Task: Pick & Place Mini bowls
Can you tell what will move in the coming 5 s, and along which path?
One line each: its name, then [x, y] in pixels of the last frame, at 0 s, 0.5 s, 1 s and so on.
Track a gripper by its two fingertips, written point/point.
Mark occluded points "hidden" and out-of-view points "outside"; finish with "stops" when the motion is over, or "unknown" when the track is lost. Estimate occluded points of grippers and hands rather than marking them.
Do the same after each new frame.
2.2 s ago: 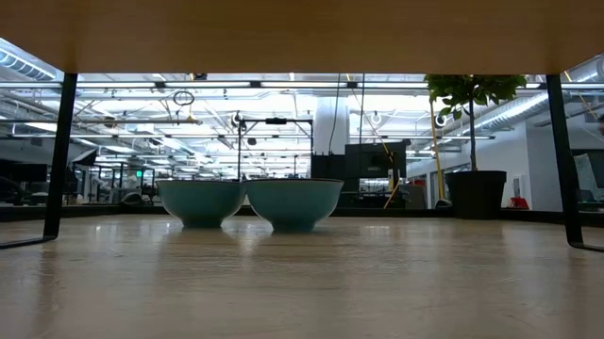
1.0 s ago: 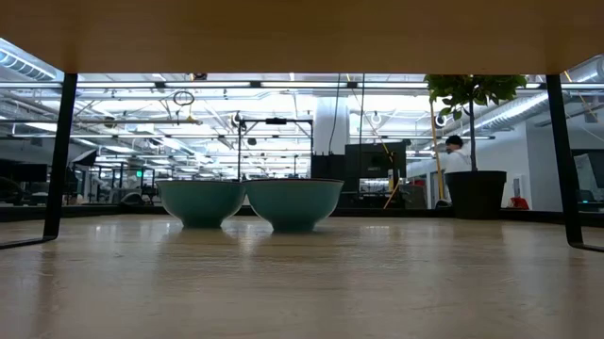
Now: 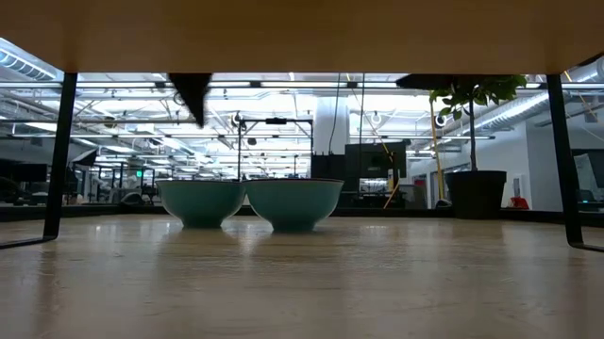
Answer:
left gripper: [201, 128]/[203, 126] [194, 150]/[198, 148] [188, 172]/[193, 170] [183, 197]/[191, 195] [185, 199]/[196, 197] [191, 198]/[199, 196] [197, 196]/[200, 195] [198, 197]/[201, 196] [200, 198]/[202, 197] [201, 197]/[203, 196] [202, 192]/[204, 191]

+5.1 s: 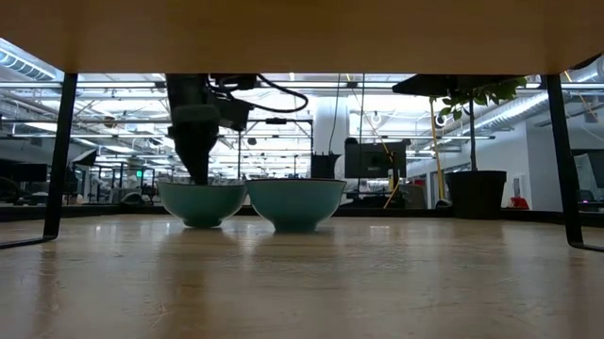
teal bowl with speckled interior: [202, 203] [192, 176] [173, 132] [162, 97] hidden hidden hidden hidden hidden hidden hidden
left gripper: [202, 191]/[204, 190] [191, 163]/[194, 162] [169, 121]/[172, 120] [156, 87]/[159, 86] outside outside outside outside outside outside outside
right gripper: [394, 91]/[392, 88] [394, 91]/[392, 88] [394, 91]/[392, 88] [394, 89]/[392, 86] [394, 85]/[392, 81] stops

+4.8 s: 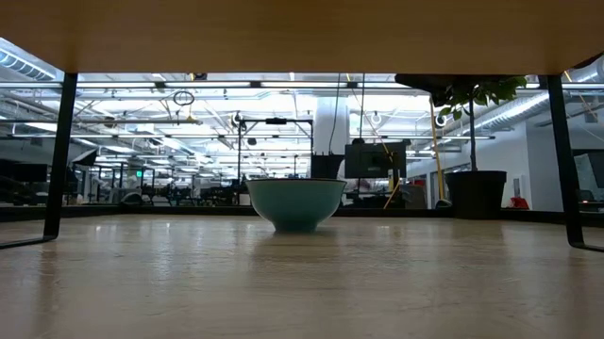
teal bowl with speckled interior: [295, 203] [295, 203] [295, 203] [295, 203] [295, 203] [295, 203] [295, 203] [295, 203] [295, 203] [303, 201] [311, 202]
left gripper: outside outside outside outside outside outside [211, 73]/[213, 73] [217, 101]/[222, 97] [221, 105]/[225, 102] stops
right gripper: [396, 81]/[394, 77] [396, 81]/[394, 77] [396, 81]/[394, 77] [396, 81]/[394, 77] [391, 81]/[389, 78] [364, 82]/[361, 80] [338, 83]/[332, 82] [314, 169]/[304, 167] [320, 194]/[311, 189] [325, 195]/[318, 191] [322, 195]/[317, 191]

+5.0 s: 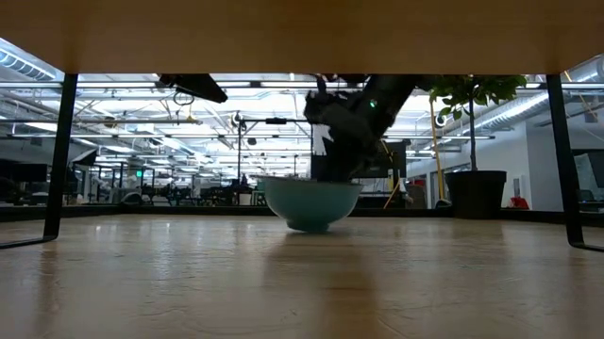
teal bowl with speckled interior: [311, 202] [294, 191] [291, 162] [277, 118] [271, 112] [265, 106] [250, 100] [243, 75] [237, 69] hidden hidden
left gripper: [223, 103]/[227, 99] [223, 102]/[228, 98] [229, 102]/[234, 98] [248, 111]/[253, 106] [247, 109]/[252, 105] [247, 107]/[250, 104] [238, 99]/[241, 96] [231, 71]/[234, 68] outside outside outside
right gripper: [322, 195]/[317, 191] [299, 179]/[300, 176] [300, 144]/[298, 140] [283, 102]/[280, 97] [283, 102]/[279, 96] [282, 102]/[279, 95] [270, 93]/[266, 89] [280, 133]/[288, 97] [350, 90]/[344, 86] [394, 97]/[389, 92] [438, 103]/[434, 99]

